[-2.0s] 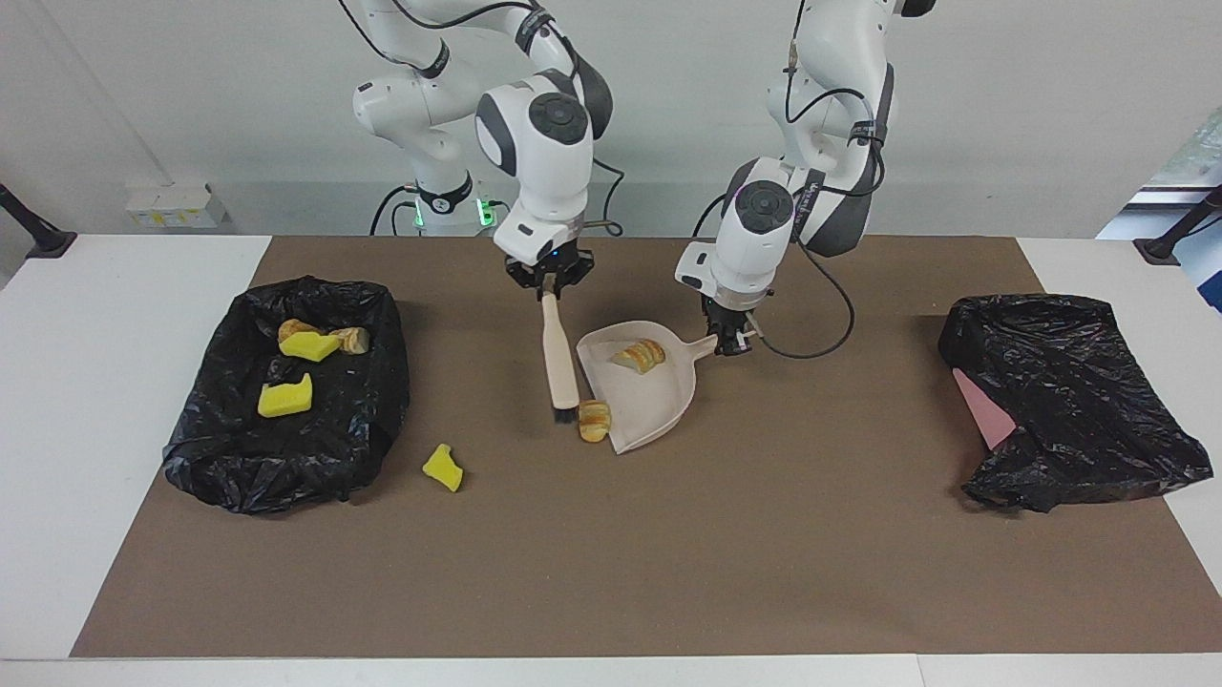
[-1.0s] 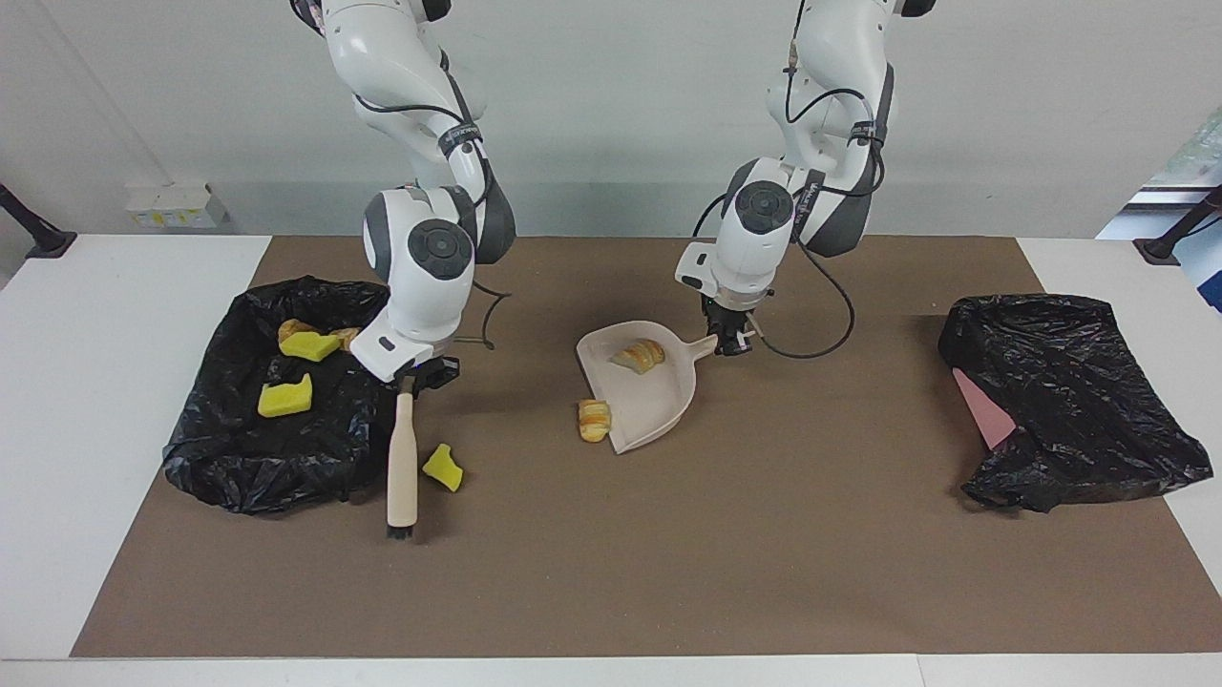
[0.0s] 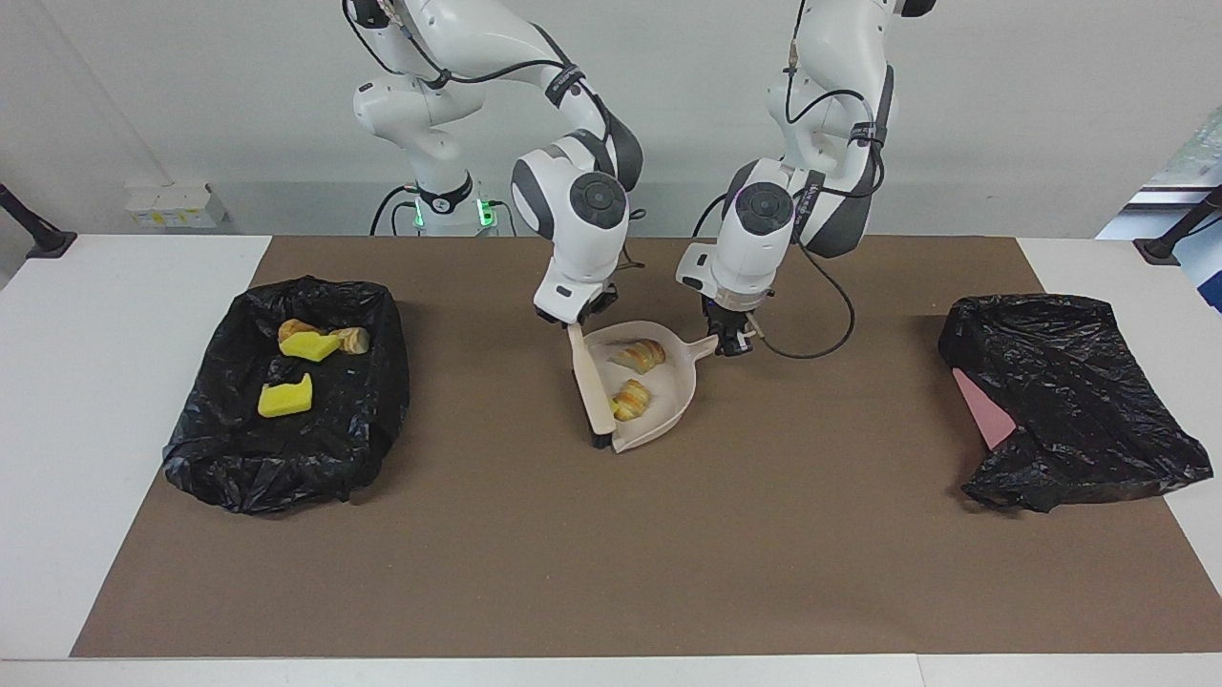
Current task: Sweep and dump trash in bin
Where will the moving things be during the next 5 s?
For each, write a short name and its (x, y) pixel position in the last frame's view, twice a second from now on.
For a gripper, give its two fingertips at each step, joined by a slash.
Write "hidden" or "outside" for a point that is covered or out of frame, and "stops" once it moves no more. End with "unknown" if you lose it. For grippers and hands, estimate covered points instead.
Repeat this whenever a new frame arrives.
beige hand brush: (590, 382) (583, 348) (606, 326) (632, 302) (657, 279) (650, 279) stops
beige dustpan: (642, 382) (643, 380) (687, 393) (745, 400) (848, 386) (956, 359) (1039, 357) (1114, 358) (1153, 359) (1124, 343) (1112, 332)
yellow sponge piece: (613, 405) (624, 397) (666, 410) (723, 417) (827, 401) (937, 375) (1012, 376) (1064, 383) (1023, 401) stops
small bread roll: (632, 399) (651, 395) (694, 410) (751, 419) (856, 405) (965, 378) (1043, 377) (1100, 382) (1064, 406) (1054, 406) (1048, 406)
small croissant: (640, 355) (643, 353) (684, 367) (739, 375) (839, 359) (943, 334) (1015, 332) (1069, 336) (1045, 359) stops
robot's left gripper: (713, 339)/(720, 353) (715, 342)/(722, 356) (751, 358)/(757, 373) (823, 373)/(830, 388) (943, 356)/(951, 373) (1051, 326)/(1062, 343) (1150, 303)/(1163, 318) (1219, 292)/outside outside outside (1193, 252)/(1212, 268)
robot's right gripper: (563, 327)/(576, 324) (558, 292)/(572, 289) (582, 285)/(596, 285) (624, 251)/(638, 251) (643, 236)/(655, 236) (634, 241)/(651, 241) (621, 260)/(669, 259) (551, 308)/(605, 311) (417, 300)/(479, 307) (331, 262)/(396, 274) (337, 249)/(402, 261)

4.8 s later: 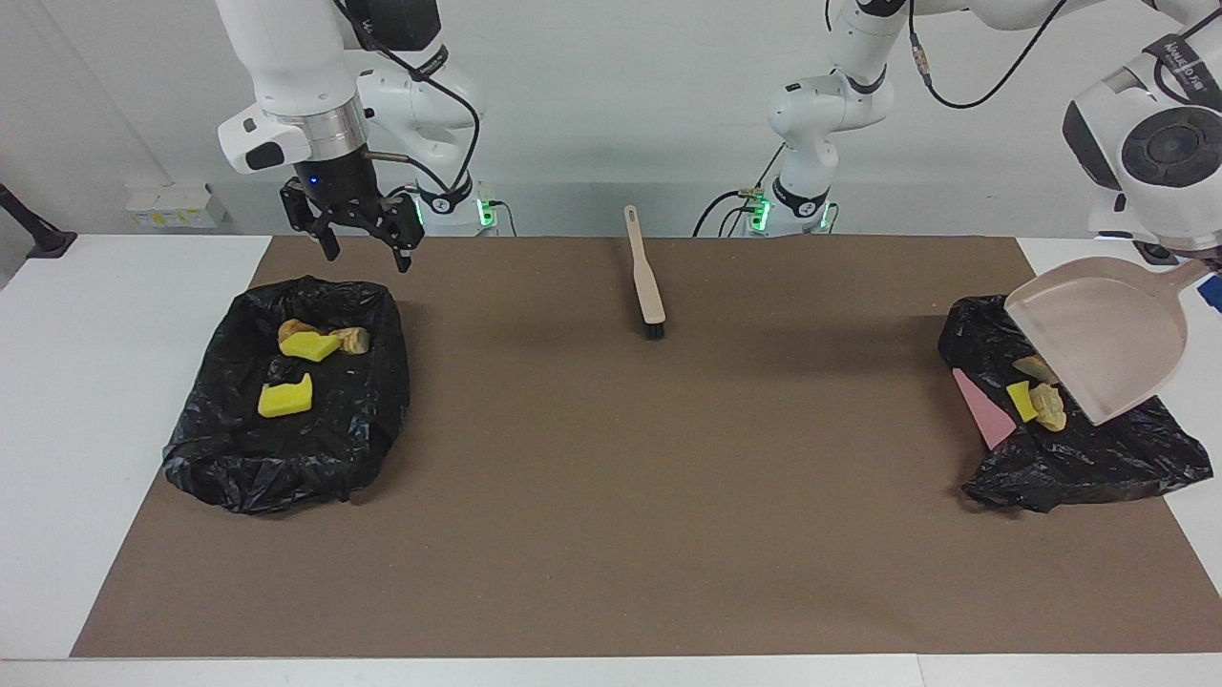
beige dustpan: (1106, 334) (1126, 328) (1156, 316) (1073, 333) (962, 363) (835, 395) (739, 421) (664, 431) (634, 426) stops
robot's left gripper: (1204, 249)/outside outside outside (1159, 240)/(1180, 253) (1027, 276)/(1047, 287) (872, 305)/(891, 314) (754, 339)/(772, 344) (664, 353)/(681, 356) (619, 355)/(647, 356) (674, 372)/(725, 368) (790, 397)/(846, 397)

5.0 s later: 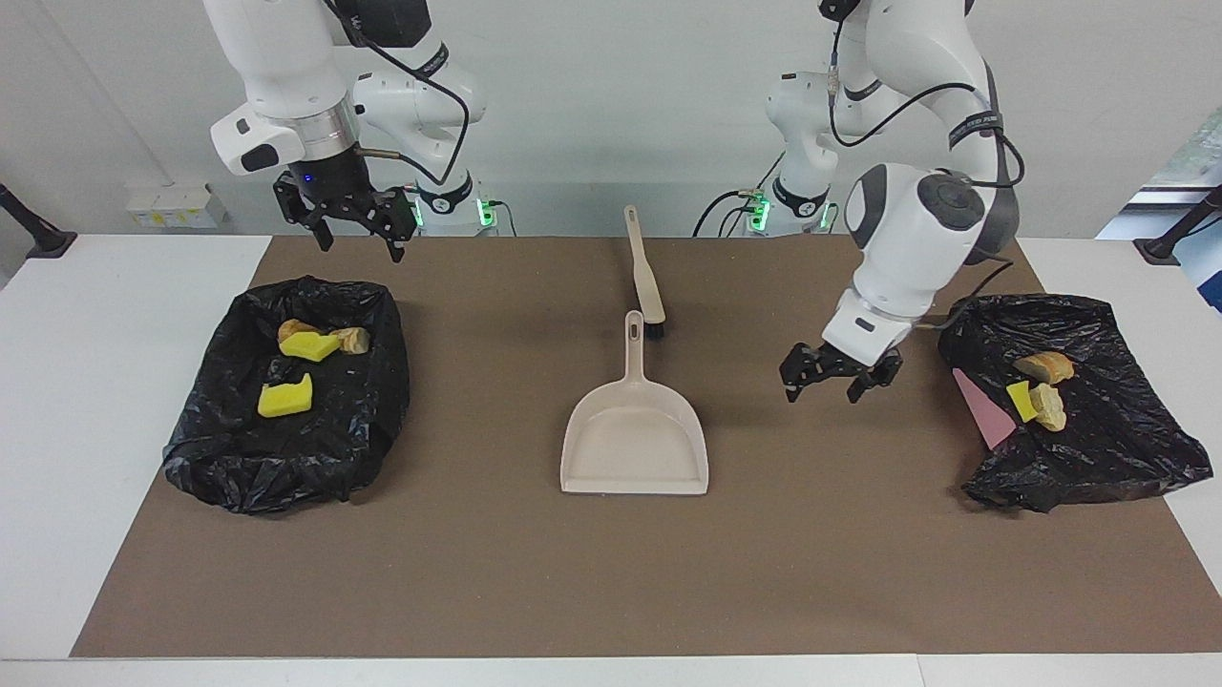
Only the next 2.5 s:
robot's left gripper: (797, 398)/(853, 398) (912, 364)/(977, 368) (963, 301)/(1026, 302) (959, 237)/(1024, 238) stops

